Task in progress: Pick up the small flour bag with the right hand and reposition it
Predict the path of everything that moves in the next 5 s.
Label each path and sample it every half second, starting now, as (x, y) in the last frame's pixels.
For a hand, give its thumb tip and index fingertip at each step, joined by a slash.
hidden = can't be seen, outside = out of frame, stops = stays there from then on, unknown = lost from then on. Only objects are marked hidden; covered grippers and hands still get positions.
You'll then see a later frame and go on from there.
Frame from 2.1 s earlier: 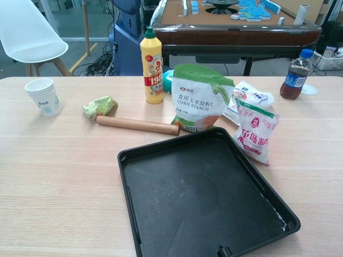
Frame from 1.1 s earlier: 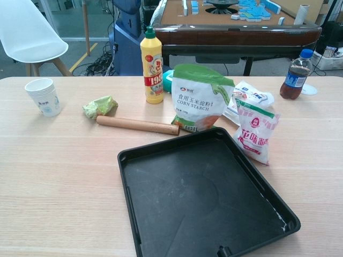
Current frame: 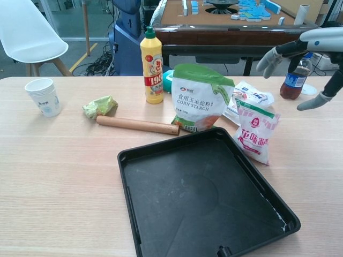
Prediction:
small white and pink bag: (255, 132) (255, 132) (255, 132) (255, 132) (254, 133) (257, 130) (262, 124) (250, 132) stops
five-fingered robot hand: (298, 108)/(266, 77) (281, 117)/(256, 86) (280, 126)/(255, 96) (268, 134)/(241, 103) (259, 139)/(238, 114) (257, 133)/(247, 112) (262, 126)/(257, 104) (249, 130)/(244, 100) (267, 128)/(253, 98) (278, 128)/(259, 100) (262, 133)/(246, 106)

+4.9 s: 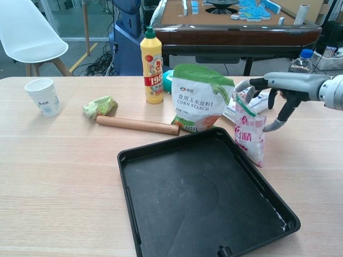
small white and pink bag: (250, 132) (252, 135) (269, 147) (294, 156) (315, 174) (327, 181) (328, 181) (314, 189) (309, 192) (308, 192) (302, 195)
five-fingered robot hand: (264, 130)/(247, 104) (262, 142)/(248, 116) (279, 151)/(268, 128) (302, 161)/(293, 137) (328, 179)/(316, 152) (342, 186)/(330, 159) (342, 185)/(334, 158) (329, 195)/(315, 166) (339, 191)/(305, 151) (335, 183)/(294, 144) (319, 193)/(276, 163)

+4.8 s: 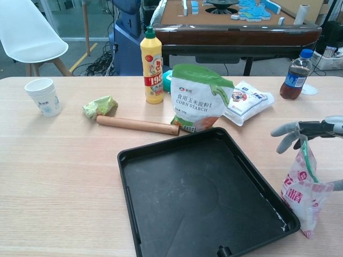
small white and pink bag: (305, 193) (299, 199) (317, 204) (315, 191) (313, 188) (311, 185) (310, 183) (303, 185) (299, 183) (306, 156) (299, 126)
black square tray: (199, 199) (196, 199) (195, 199) (195, 199) (195, 199) (195, 199) (195, 199) (192, 200) stops
five-fingered robot hand: (324, 187)/(278, 152) (312, 200)/(273, 179) (312, 196)/(301, 187) (313, 185)/(306, 177) (321, 195)/(303, 172) (325, 201)/(300, 169) (326, 208)/(298, 175) (314, 218)/(291, 185) (304, 204)/(292, 185) (312, 175)/(300, 160) (309, 144)/(293, 130)

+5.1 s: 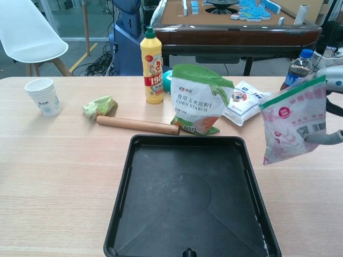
small white and pink bag: (295, 120) (278, 124) (263, 125) (251, 121) (248, 121) (259, 129) (266, 141) (271, 146) (278, 154) (271, 144) (271, 151)
five-fingered robot hand: (305, 138)/(288, 125) (291, 134)/(273, 122) (278, 129)/(261, 120) (268, 117)/(251, 112) (263, 111)/(248, 111) (273, 118)/(258, 120) (279, 130)/(264, 132) (284, 134)/(270, 137) (290, 142)/(277, 146) (284, 132)/(270, 135) (283, 141)/(269, 143)

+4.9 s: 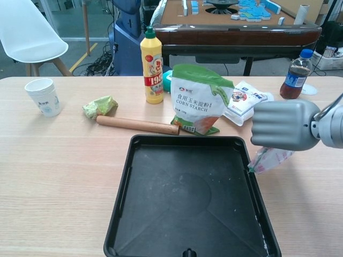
small white and pink bag: (273, 153) (264, 142) (261, 133) (281, 131) (305, 138) (306, 148) (303, 158) (299, 166) (303, 178) (298, 173) (292, 166)
five-fingered robot hand: (285, 141)/(271, 145) (276, 138)/(260, 135) (273, 141)/(258, 128) (291, 142)/(278, 128) (310, 152)/(297, 136) (311, 161)/(299, 145) (307, 170)/(297, 155) (302, 178)/(292, 162) (305, 190)/(295, 172) (303, 179)/(292, 162) (300, 165)/(284, 151)

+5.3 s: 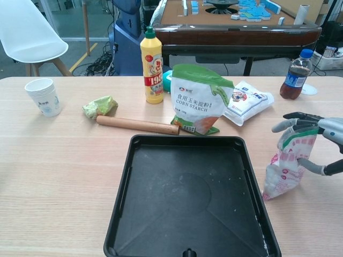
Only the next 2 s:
small white and pink bag: (288, 162) (277, 163) (272, 162) (269, 162) (269, 162)
five-fingered robot hand: (299, 160)/(279, 147) (286, 144)/(264, 129) (280, 131)/(257, 115) (272, 123)/(251, 107) outside

